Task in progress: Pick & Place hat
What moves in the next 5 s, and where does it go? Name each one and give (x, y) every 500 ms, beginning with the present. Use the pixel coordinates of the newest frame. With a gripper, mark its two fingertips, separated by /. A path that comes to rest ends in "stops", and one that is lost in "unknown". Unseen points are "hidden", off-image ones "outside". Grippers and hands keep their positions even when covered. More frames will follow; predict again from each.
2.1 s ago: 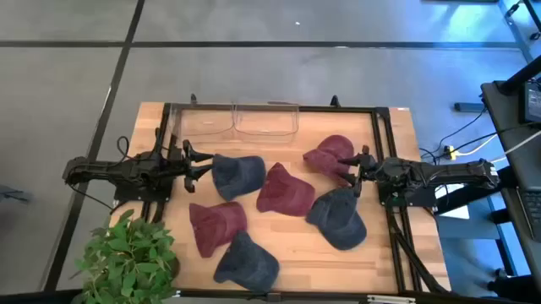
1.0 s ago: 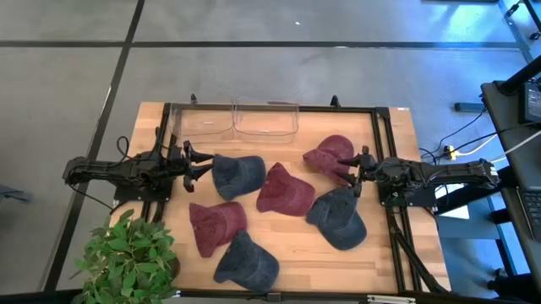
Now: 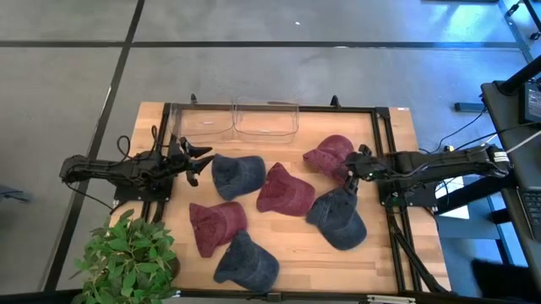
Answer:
maroon cap: (330, 159) (322, 153) (315, 148) (308, 143) (299, 138) (290, 133) (284, 132) (281, 131) (269, 126) (245, 121) (221, 116)
robot's left gripper: (213, 149)/(215, 156) (228, 148)/(231, 156) (255, 146)/(259, 153) (283, 137)/(287, 143) (293, 130)/(295, 135) (291, 126)/(294, 131) (289, 123)/(293, 128) (292, 125)/(292, 126) (278, 124)/(278, 125) (245, 114)/(245, 114) (215, 100)/(216, 100)
robot's right gripper: (336, 174)/(341, 164) (331, 170)/(336, 162) (329, 161)/(329, 160) (324, 130)/(324, 130) (319, 125)/(319, 124) (306, 128)/(306, 128) (297, 133)/(297, 133) (297, 134)/(297, 133) (306, 139)/(308, 130) (309, 144)/(313, 134) (306, 146)/(309, 136)

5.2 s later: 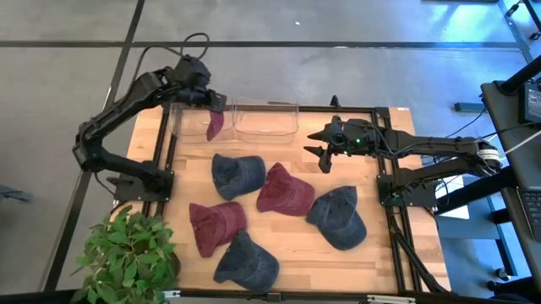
maroon cap: (211, 114) (205, 115) (199, 116) (194, 117) stops
robot's left gripper: (217, 99)/(218, 99) (214, 100)/(215, 100) (194, 107)/(195, 108) (187, 109)/(188, 110) (190, 110)/(192, 111) (185, 106)/(187, 107) (183, 103)/(185, 104) (178, 102)/(187, 105) (192, 104)/(202, 106) (246, 130)/(254, 136) (274, 171)/(281, 179)
robot's right gripper: (304, 147)/(308, 138) (303, 148)/(307, 139) (303, 148)/(307, 139) (304, 149)/(307, 139) (305, 151)/(309, 141) (306, 152)/(309, 142) (306, 152)/(309, 142) (306, 152)/(309, 142) (306, 152)/(309, 142) (312, 176)/(313, 167) (330, 189)/(330, 179)

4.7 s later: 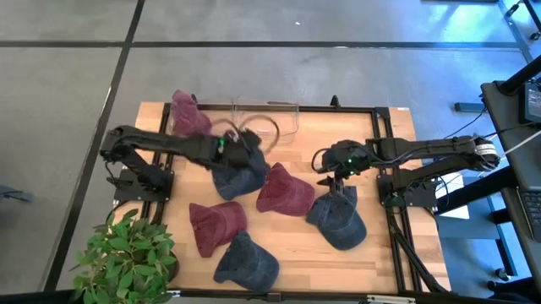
navy cap: (338, 218) (338, 218) (338, 218) (340, 217) (341, 217) (342, 216) (324, 200) (303, 178) (280, 117) (280, 104) (276, 111)
robot's left gripper: (256, 148)/(264, 155) (287, 187)/(291, 194) (282, 201)/(284, 207) (282, 205)/(283, 211) (282, 203)/(283, 209) (282, 201)/(284, 206) (285, 207)/(286, 212) (267, 189)/(269, 193) (256, 172)/(257, 177) (253, 169)/(255, 174) (254, 158)/(255, 162)
robot's right gripper: (317, 184)/(318, 174) (335, 193)/(335, 183) (333, 198)/(330, 188) (334, 200)/(331, 191) (336, 195)/(335, 194) (342, 195)/(342, 194) (343, 191)/(342, 190) (317, 166)/(317, 165) (287, 101)/(288, 100) (275, 93)/(276, 93) (282, 94)/(283, 95)

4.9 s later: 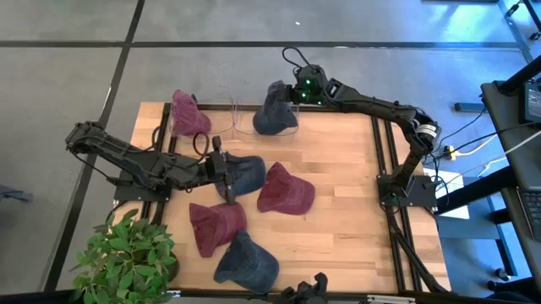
robot's left gripper: (254, 160)/(255, 165) (256, 157)/(257, 161) (257, 159)/(258, 163) (256, 159)/(257, 163) (254, 162)/(255, 166) (252, 172)/(253, 175) (247, 173)/(253, 182) (215, 178)/(226, 178) (211, 184)/(221, 182) (211, 184)/(221, 181) (214, 183)/(217, 183)
robot's right gripper: (279, 92)/(280, 93) (288, 97)/(289, 97) (290, 96)/(291, 96) (287, 98)/(291, 98) (284, 90)/(291, 90) (284, 119)/(288, 110) (303, 165)/(304, 155) stops

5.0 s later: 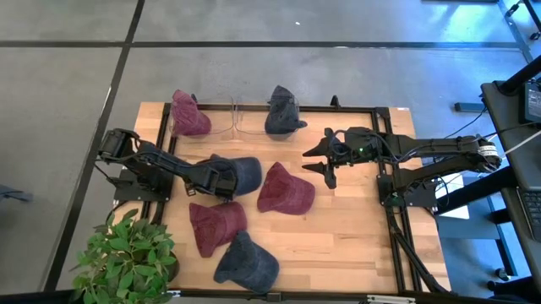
navy cap: (234, 176) (249, 182) (267, 174) (275, 172) (278, 169) (280, 168) (280, 151) (278, 107) (278, 102) (278, 106) (277, 111)
maroon cap: (285, 192) (295, 196) (306, 208) (310, 213) stops
robot's left gripper: (214, 183)/(217, 183) (229, 179)/(229, 179) (259, 168)/(259, 168) (265, 159)/(265, 159) (268, 154)/(268, 154) (270, 152)/(270, 153) (263, 146)/(265, 155) (245, 130)/(251, 139) stops
robot's right gripper: (302, 166)/(303, 156) (302, 166)/(303, 155) (300, 160)/(301, 149) (276, 155)/(277, 144) (271, 161)/(272, 150) (274, 157)/(274, 155) (275, 153)/(275, 153) (274, 96)/(274, 96) (268, 95)/(268, 95) (273, 100)/(273, 100) (275, 101)/(276, 101)

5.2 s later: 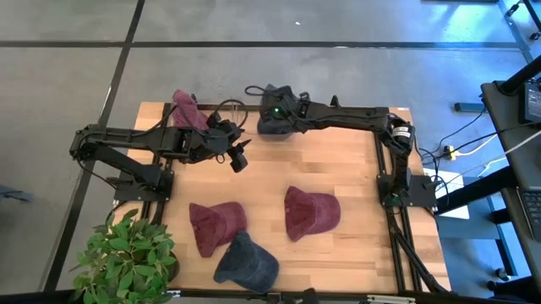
robot's left gripper: (245, 131)/(251, 140) (245, 131)/(251, 140) (245, 131)/(251, 140) (245, 131)/(251, 140) (245, 131)/(251, 140) (245, 131)/(251, 139) (245, 131)/(251, 139) (240, 134)/(245, 142) (218, 174)/(225, 178) (202, 209)/(209, 210) (190, 230)/(204, 231)
robot's right gripper: (278, 100)/(278, 99) (274, 102)/(282, 98) (283, 123)/(289, 114) (286, 127)/(289, 119) (283, 129)/(283, 128) (286, 138)/(286, 138) (291, 135)/(292, 134) (293, 129)/(298, 119) (298, 142)/(302, 131) (301, 159)/(303, 147) (301, 160)/(303, 149)

